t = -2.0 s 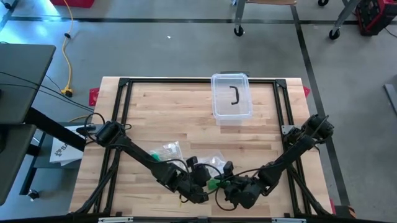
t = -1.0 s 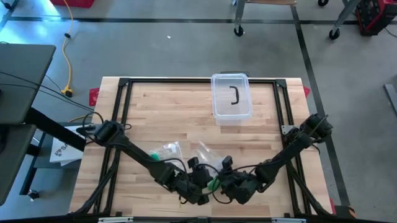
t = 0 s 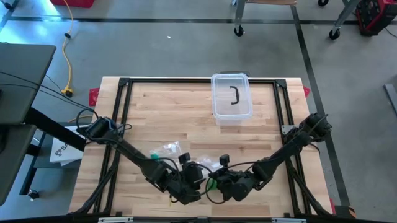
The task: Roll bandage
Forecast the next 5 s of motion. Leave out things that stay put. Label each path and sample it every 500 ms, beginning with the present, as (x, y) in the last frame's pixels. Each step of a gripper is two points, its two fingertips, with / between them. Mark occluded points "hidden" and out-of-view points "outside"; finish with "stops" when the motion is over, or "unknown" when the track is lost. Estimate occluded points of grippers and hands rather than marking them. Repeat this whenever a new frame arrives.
robot's left gripper: (203, 168)/(206, 177) (204, 165)/(206, 171) (207, 170)/(207, 174) (204, 174)/(205, 178) (201, 161)/(201, 161) (203, 167)/(203, 167) (207, 168)/(208, 175) (205, 163)/(207, 171) (204, 166)/(206, 173) (203, 170)/(204, 177) (201, 166)/(201, 167)

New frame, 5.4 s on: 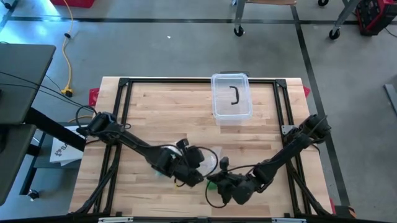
green bandage roll: (216, 185) (216, 185) (217, 184) (218, 183) (217, 182) (216, 181) (219, 171) (218, 175) (218, 178) (219, 175) (217, 172)
robot's left gripper: (202, 156)/(202, 156) (200, 162)/(200, 162) (201, 160)/(201, 160) (201, 162)/(201, 162) (201, 162)/(201, 162) (204, 164)/(204, 164) (208, 167)/(208, 167) stops
robot's right gripper: (207, 178)/(207, 178) (204, 171)/(204, 170) (217, 191)/(215, 180) (225, 190)/(224, 179) (224, 189)/(223, 180) (221, 183)/(221, 181) (222, 172)/(223, 170) (224, 174)/(224, 173) (222, 180)/(222, 178) (224, 175)/(225, 173) (226, 169)/(226, 167)

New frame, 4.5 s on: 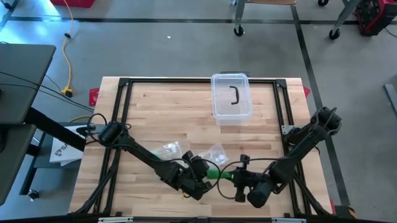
green bandage roll: (219, 175) (217, 172) (214, 168) (210, 163) (207, 161) (207, 168) (205, 167) (203, 177) (202, 185) (200, 190) (199, 194)
clear zip bag: (212, 159) (210, 158) (208, 158) (207, 157) (204, 158) (206, 164) (207, 165) (206, 175) (204, 184) (203, 189) (201, 193)
robot's left gripper: (209, 165)/(209, 165) (209, 166)/(209, 166) (210, 166)/(210, 166) (213, 166)/(213, 166) (210, 169)/(210, 169) (206, 172)/(206, 172) (204, 168)/(204, 168) (205, 174)/(205, 174) (202, 182)/(202, 182) (198, 191)/(198, 191) (196, 197)/(196, 197)
robot's right gripper: (224, 175)/(225, 173) (226, 169)/(226, 167) (223, 168)/(223, 167) (215, 167)/(216, 165) (212, 167)/(214, 163) (213, 182)/(215, 173) (224, 197)/(223, 185) (220, 187)/(221, 176) (223, 181)/(223, 171) (223, 189)/(222, 179) (219, 197)/(217, 186)

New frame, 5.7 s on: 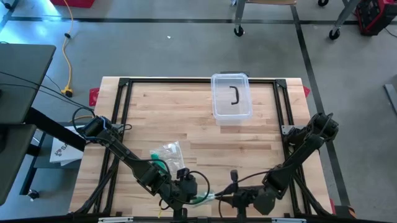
green bandage roll: (197, 199) (206, 180) (213, 174) (216, 178) (217, 178) (225, 183) (226, 183) (226, 184) (226, 185) (229, 182) (234, 189)
clear zip bag: (200, 199) (208, 180) (213, 174) (215, 177) (215, 177) (220, 181) (220, 181) (219, 182) (218, 183) (223, 179) (227, 183)
robot's left gripper: (196, 197)/(196, 197) (203, 173)/(203, 179) (216, 176)/(215, 185) (226, 173)/(225, 182) (225, 176)/(225, 178) (217, 177)/(217, 179) (204, 179)/(204, 181) (200, 179)/(200, 180) (194, 171)/(195, 181) (215, 172)/(216, 181) (214, 177)/(214, 178)
robot's right gripper: (215, 198)/(215, 196) (221, 181)/(221, 181) (225, 174)/(225, 174) (225, 176)/(225, 176) (225, 177)/(225, 177) (228, 178)/(228, 178) (229, 178)/(229, 178) (229, 178)/(229, 178) (227, 177)/(227, 177) (225, 177)/(225, 177) (225, 180)/(225, 180)

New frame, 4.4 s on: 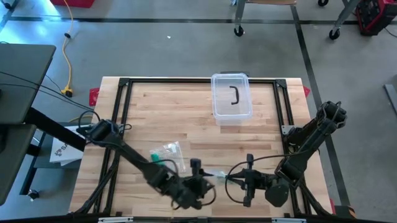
green bandage roll: (228, 180) (234, 191) (234, 182) (234, 180) (233, 176) stops
clear zip bag: (222, 178) (226, 184) (227, 179) (233, 170) stops
clear plastic box: (231, 101) (231, 101) (231, 101) (231, 101) (231, 101) (222, 110) (219, 119) (218, 120) (216, 121) (215, 122) (215, 125)
clear lid with black handle: (232, 96) (232, 96) (232, 96) (232, 96) (232, 96) (223, 107) (219, 115) (219, 116) (217, 118) (215, 119) (215, 121)
robot's left gripper: (213, 175)/(213, 185) (215, 176)/(215, 177) (203, 172)/(203, 172) (202, 170)/(202, 170) (199, 143)/(199, 144) (191, 122)/(191, 122) (182, 108)/(182, 108) (200, 99)/(200, 99) (207, 106)/(207, 106) (209, 106)/(209, 106) (209, 110)/(209, 110)
robot's right gripper: (225, 177)/(225, 177) (225, 180)/(225, 180) (226, 178)/(226, 177) (226, 175)/(226, 173) (240, 115)/(243, 111) (230, 127)/(232, 123) (227, 116)/(227, 110) (228, 117)/(225, 109) (227, 124)/(221, 118) (222, 127)/(218, 120) (217, 113)/(216, 107)

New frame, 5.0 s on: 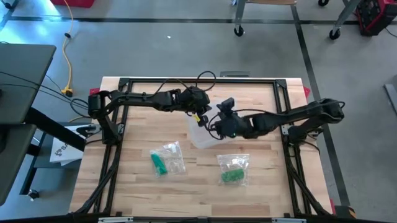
clear plastic box: (215, 125) (212, 128) (212, 129) stops
clear lid with black handle: (215, 121) (212, 125) (212, 125) (212, 125) (212, 125) (210, 128) (209, 128) (208, 129) (207, 129) (195, 135) (194, 136)
robot's left gripper: (209, 110)/(209, 110) (212, 111)/(212, 111) (215, 130)/(215, 130) (213, 127)/(214, 132) (213, 130)/(215, 136) (214, 135)/(215, 141) (214, 133)/(215, 137) (213, 128)/(214, 131) (209, 120)/(210, 123) (197, 117)/(197, 120) (199, 137)/(197, 145)
robot's right gripper: (217, 113)/(216, 107) (231, 130)/(229, 121) (236, 156)/(235, 147) (234, 157)/(232, 148) (231, 155)/(230, 146) (226, 153)/(225, 145) stops

